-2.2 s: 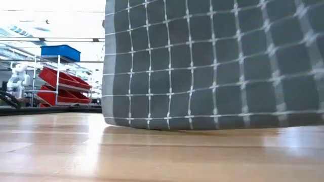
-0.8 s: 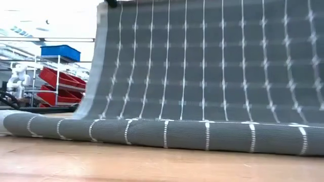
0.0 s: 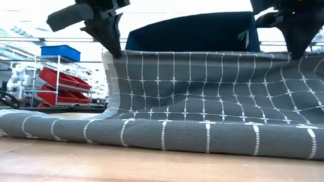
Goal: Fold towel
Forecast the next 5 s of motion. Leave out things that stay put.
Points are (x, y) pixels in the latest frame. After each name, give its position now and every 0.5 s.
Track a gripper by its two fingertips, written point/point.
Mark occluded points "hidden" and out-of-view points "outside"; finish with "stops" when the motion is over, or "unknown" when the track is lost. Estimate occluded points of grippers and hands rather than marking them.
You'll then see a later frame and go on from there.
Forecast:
grey checked towel: (192, 109) (189, 118) (186, 126) (185, 129) (185, 129) (186, 129) (187, 126) (185, 124) (182, 126) stops
robot's left gripper: (118, 56)/(118, 56) (114, 62)/(114, 62) (99, 87)/(99, 87) (107, 88)/(107, 88) (110, 90)/(110, 90) (110, 91)/(110, 91) (107, 88)/(107, 88) (117, 65)/(117, 65) (121, 67)/(121, 67) stops
robot's right gripper: (298, 58)/(298, 58) (303, 60)/(299, 60) (315, 67)/(304, 65) outside/(313, 88) (313, 104)/(300, 95) (283, 105)/(276, 96) (281, 80)/(281, 80) (287, 56)/(287, 56) (308, 92)/(296, 87) (304, 111)/(291, 101) outside/(311, 109)

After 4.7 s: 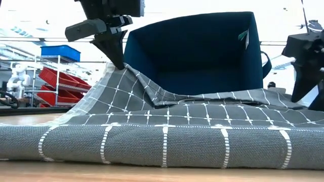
grey checked towel: (181, 126) (181, 126) (181, 126) (165, 115) (163, 115) (161, 115) (159, 114) (159, 114) (160, 114) (162, 113) (170, 110)
robot's left gripper: (121, 67)/(121, 67) (123, 67)/(123, 67) (124, 66)/(124, 66) (134, 33)/(134, 33) (127, 31)/(127, 31) stops
robot's right gripper: (310, 114)/(295, 102) (320, 117)/(302, 106) (281, 110)/(272, 98) (249, 102)/(243, 90) (292, 88)/(282, 77) (231, 39)/(230, 35) (181, 77)/(186, 66) (185, 74)/(191, 63) (203, 88)/(208, 76) (231, 92)/(235, 81) (252, 92)/(256, 80)

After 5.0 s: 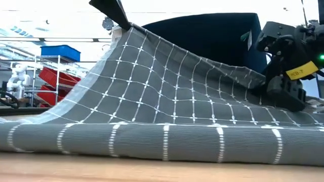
grey checked towel: (170, 110) (173, 109) (177, 108) (185, 103) (191, 97) (188, 99) (185, 105) (180, 112) (172, 136) stops
robot's left gripper: (128, 29)/(128, 29) (128, 29)/(128, 29) (128, 29)/(128, 29) (126, 28)/(126, 28) (113, 15)/(113, 15) (88, 8)/(88, 8) (63, 52)/(63, 52) (50, 63)/(45, 63) (12, 88)/outside (64, 85)/(25, 78) (116, 70)/(95, 63)
robot's right gripper: (252, 92)/(256, 80) (266, 95)/(268, 83) (274, 92)/(275, 83) (279, 66)/(279, 66) (317, 29)/(317, 29) outside outside outside outside outside outside

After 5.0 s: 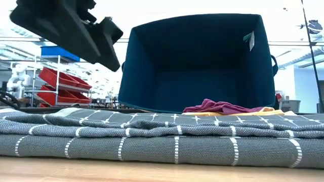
grey checked towel: (172, 136) (172, 136) (172, 136) (172, 136) (172, 136) (172, 136) (172, 136) (172, 136) (177, 136) (180, 137) (166, 137)
robot's left gripper: (116, 70)/(95, 63) (147, 55)/(133, 50) (161, 48)/(150, 42) (161, 50)/(149, 45) (156, 58)/(144, 55) (160, 58)/(151, 55) (177, 86)/(168, 84) (193, 106)/(188, 107) (192, 113)/(187, 115) (192, 114)/(188, 117) (186, 122)/(182, 126)
robot's right gripper: outside outside outside outside (228, 28)/(196, 34) (252, 32)/(235, 39) outside/(309, 90) outside outside outside outside

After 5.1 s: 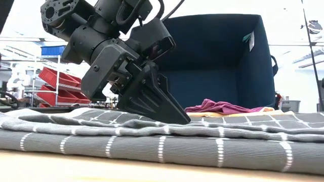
grey checked towel: (165, 138) (179, 131) (193, 115) (195, 103) (190, 97) (174, 92) (151, 89) (143, 96) (118, 99) (101, 100) (101, 100)
robot's left gripper: (186, 121)/(182, 125) (187, 121)/(183, 125) (191, 116)/(187, 120) (196, 110)/(194, 113) (205, 81)/(205, 81) (143, 86)/(137, 93) (112, 71)/(104, 76) (82, 80)/(71, 87) (55, 78)/(37, 85) (62, 78)/(46, 85) (60, 78)/(44, 85)
robot's right gripper: outside outside (310, 13)/(310, 13) (246, 16)/(246, 16) outside (173, 24)/(173, 24) (159, 14)/(159, 14) (119, 14)/(119, 14) (98, 23)/(98, 23) (90, 3)/(92, 28) (116, 10)/(114, 40)

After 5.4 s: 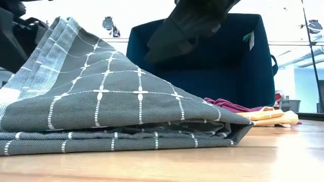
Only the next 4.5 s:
grey checked towel: (101, 100) (101, 100) (101, 100) (102, 100) (100, 98) (89, 93) (92, 100) (101, 106) (112, 109) (121, 112)
robot's left gripper: (53, 78)/(39, 81) outside (17, 94)/outside (60, 83)/(53, 59) (74, 89)/(71, 79) (61, 23)/(61, 21) outside outside (43, 77)/(43, 77) (90, 85)/(90, 85)
robot's right gripper: (147, 47)/(144, 61) (153, 59)/(150, 68) (157, 65)/(153, 73) (153, 62)/(149, 70) (156, 69)/(153, 75) (183, 99)/(176, 99) (184, 95)/(172, 93) (177, 85)/(161, 93) (197, 154)/(179, 143) (233, 129)/(215, 122)

